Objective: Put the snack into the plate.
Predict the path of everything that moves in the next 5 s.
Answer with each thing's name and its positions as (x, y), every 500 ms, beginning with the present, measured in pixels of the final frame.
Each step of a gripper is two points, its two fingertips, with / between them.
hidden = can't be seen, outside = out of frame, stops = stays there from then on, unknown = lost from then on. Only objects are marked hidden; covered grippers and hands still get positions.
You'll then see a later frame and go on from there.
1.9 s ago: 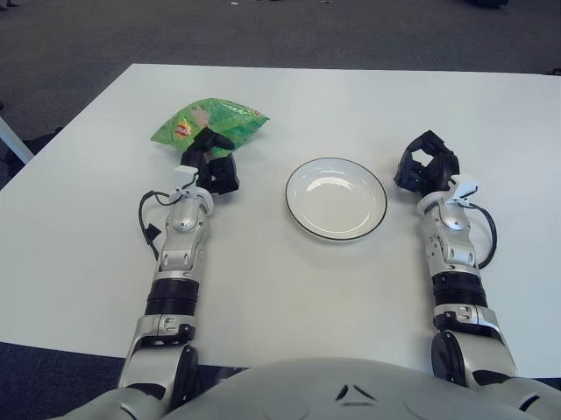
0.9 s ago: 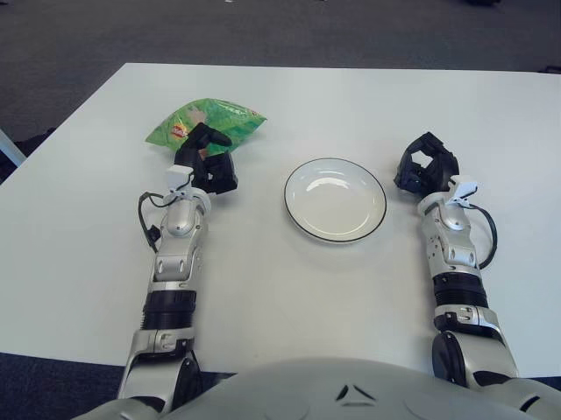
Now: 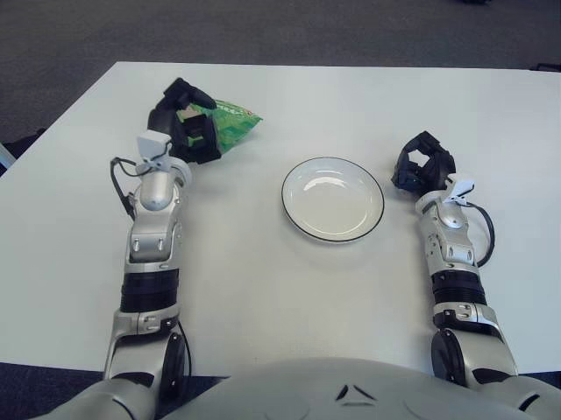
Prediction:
green chip bag: (201, 128) (200, 128) (200, 128) (200, 128) (201, 128) (202, 128) (212, 130) (217, 131) (219, 131) (217, 131) (211, 130)
left gripper: (209, 117)/(215, 106) (192, 74)/(190, 61) (195, 62)/(188, 47) (196, 91)/(189, 70) (206, 106)/(198, 78) (223, 122)/(215, 93) (243, 129)/(232, 103) (250, 136)/(239, 109) (252, 142)/(241, 116) (249, 149)/(238, 119) (239, 151)/(232, 120)

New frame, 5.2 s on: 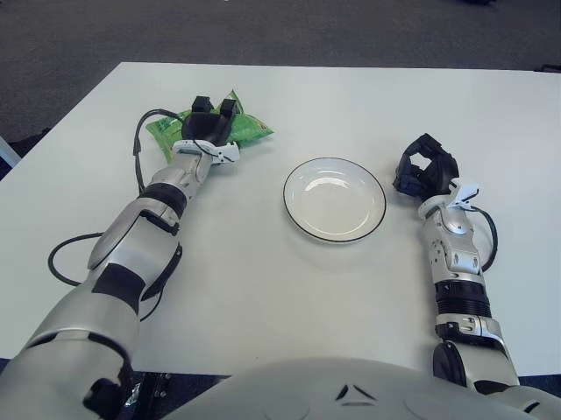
green chip bag: (208, 130) (206, 131) (203, 130) (207, 119) (219, 100) (251, 93) (291, 99) (311, 116) (323, 137) (330, 154) (331, 164)
left gripper: (233, 150)/(229, 120) (227, 147)/(227, 122) (223, 144)/(226, 121) (225, 134)/(231, 110) (235, 118)/(245, 92) (261, 115)/(275, 86) (291, 124)/(314, 95) (301, 140)/(332, 116) (312, 160)/(345, 140) (323, 177)/(355, 160) (327, 186)/(361, 170)

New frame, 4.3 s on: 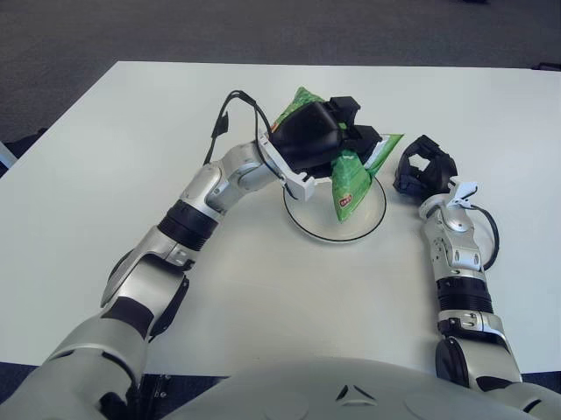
green chip bag: (330, 150) (331, 160) (332, 170) (333, 176) (334, 182) (331, 190) (326, 193) stops
left gripper: (321, 173)/(353, 156) (326, 183)/(359, 166) (330, 192)/(364, 177) (333, 199)/(369, 183) (332, 208)/(374, 186) (328, 222)/(371, 194) (312, 232)/(371, 194) (294, 235)/(374, 184) (286, 227)/(370, 166) (263, 210)/(352, 136) (236, 179)/(323, 95)

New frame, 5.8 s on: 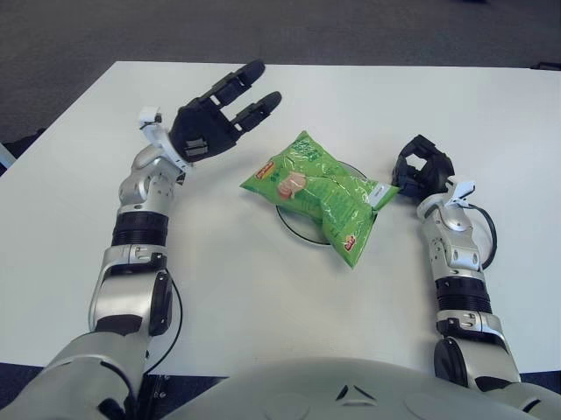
left gripper: (195, 150)/(262, 65) (207, 147)/(226, 71) (211, 147)/(208, 88) (217, 151)/(215, 116) (229, 155)/(231, 146) (239, 165)/(245, 157) (239, 165)/(244, 156) (234, 161)/(238, 153) (229, 157)/(232, 150) (218, 157)/(221, 150) (216, 157)/(217, 151)

